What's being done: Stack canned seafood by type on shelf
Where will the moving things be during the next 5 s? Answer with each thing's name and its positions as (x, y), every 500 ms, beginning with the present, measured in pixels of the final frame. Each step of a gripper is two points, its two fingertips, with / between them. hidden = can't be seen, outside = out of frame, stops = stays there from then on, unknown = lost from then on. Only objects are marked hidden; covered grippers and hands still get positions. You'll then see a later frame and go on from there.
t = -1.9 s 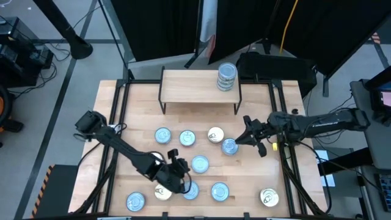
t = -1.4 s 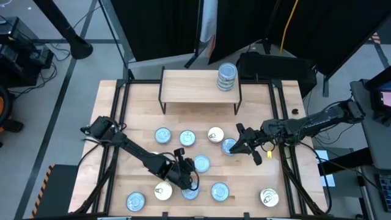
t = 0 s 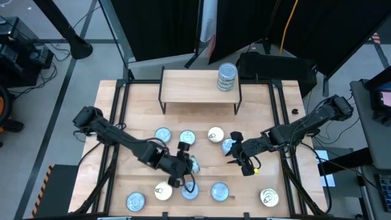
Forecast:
blue seafood can: (194, 164) (194, 166) hidden (189, 163) (186, 134) (192, 145) (193, 144) (193, 143) (193, 141) (194, 139) (217, 95)
robot's left gripper: (193, 162)/(191, 170) (197, 159)/(190, 167) (196, 161)/(192, 165) (188, 156)/(184, 161) (186, 131)/(183, 133) (191, 144)/(190, 145) (192, 143)/(191, 144) (193, 144)/(191, 145) (200, 137)/(198, 140) (204, 116)/(201, 123) (176, 104)/(177, 117)
robot's right gripper: (227, 163)/(225, 157) (230, 161)/(228, 155) (225, 158)/(224, 152) (213, 144)/(212, 139) (209, 138)/(210, 138) (201, 141)/(201, 146) (200, 146)/(199, 148) (199, 145)/(199, 148) (199, 143)/(198, 145) (199, 141)/(198, 141) (222, 94)/(224, 92)

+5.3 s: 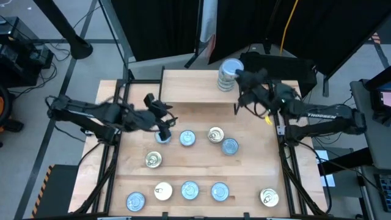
robot's left gripper: (173, 107)/(178, 117) (174, 107)/(180, 116) (175, 108)/(180, 117) (175, 108)/(180, 117) (174, 108)/(180, 117) (175, 109)/(180, 119) (176, 110)/(181, 120) (176, 111)/(181, 121) (177, 112)/(182, 121) (177, 112)/(182, 121) (182, 116)/(187, 125)
robot's right gripper: (233, 74)/(235, 71) (230, 70)/(230, 66) (232, 71)/(232, 67) (230, 74)/(230, 68) (230, 72)/(231, 65) (233, 73)/(234, 65) (233, 72)/(236, 64) (234, 73)/(236, 65) (233, 74)/(236, 66) (233, 76)/(237, 66) (234, 72)/(239, 62)

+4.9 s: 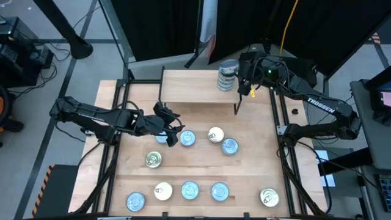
robot's left gripper: (181, 116)/(185, 125) (183, 116)/(187, 125) (183, 108)/(188, 117) (189, 111)/(194, 120) (188, 134)/(190, 145) (178, 148)/(180, 158) (185, 149)/(187, 159) (190, 145)/(192, 156) (193, 145)/(194, 155) (193, 145)/(195, 156) (201, 145)/(201, 157)
robot's right gripper: (233, 73)/(239, 62) (232, 73)/(237, 63) (241, 73)/(248, 62) (246, 104)/(248, 94) (240, 132)/(242, 123) (238, 146)/(240, 139) (238, 150)/(239, 144) (238, 147)/(238, 147) (236, 147)/(236, 147) (237, 147)/(237, 147) (240, 148)/(240, 148)

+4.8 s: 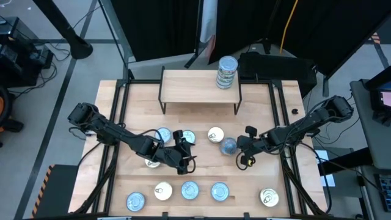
blue seafood can: (229, 146) (231, 148) (234, 149) (236, 151) (236, 150) (237, 147) (238, 144) hidden (224, 143) (212, 140) (210, 141)
robot's left gripper: (196, 145)/(197, 156) (207, 143)/(206, 154) (206, 145)/(204, 156) (203, 147)/(201, 158) (203, 146)/(202, 157) (204, 141)/(203, 152) (204, 140)/(203, 151) (204, 136)/(205, 147) (208, 143)/(206, 157) (206, 133)/(207, 151) (207, 134)/(207, 144)
robot's right gripper: (239, 148)/(239, 148) (242, 147)/(242, 147) (244, 153)/(245, 152) (239, 157)/(247, 152) (231, 154)/(240, 149) (239, 149)/(244, 145) (239, 148)/(246, 140) (240, 147)/(242, 143) (224, 143)/(225, 138) (212, 142)/(213, 136) (210, 143)/(211, 137)

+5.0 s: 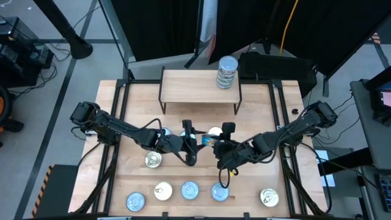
blue seafood can: (210, 141) (210, 133) (205, 102) (203, 83) stops
robot's left gripper: (207, 134)/(207, 144) (205, 129)/(205, 135) (199, 81)/(201, 88) (201, 81)/(200, 86) (202, 82)/(201, 87) (204, 76)/(203, 86) (203, 80)/(203, 91) (202, 82)/(203, 94) (199, 82)/(201, 94) (192, 81)/(193, 89) (196, 90)/(196, 90)
robot's right gripper: (210, 143)/(211, 137) (214, 139)/(217, 130) (240, 133)/(247, 119) stops

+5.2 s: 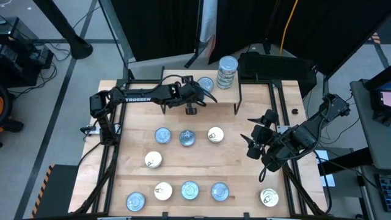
robot's left gripper: (197, 93)/(197, 94) (198, 89)/(198, 89) (199, 86)/(199, 86) (199, 85)/(199, 85) (196, 82)/(196, 82) (187, 120)/(187, 120) (158, 140)/(158, 140) (156, 138)/(156, 138) (156, 137)/(156, 137) (152, 140)/(152, 140) (154, 143)/(154, 143)
robot's right gripper: (241, 133)/(248, 120) (241, 133)/(248, 120) (241, 133)/(248, 120) (241, 134)/(248, 120) (241, 134)/(248, 120) (240, 135)/(246, 121) (225, 151)/(227, 136) stops

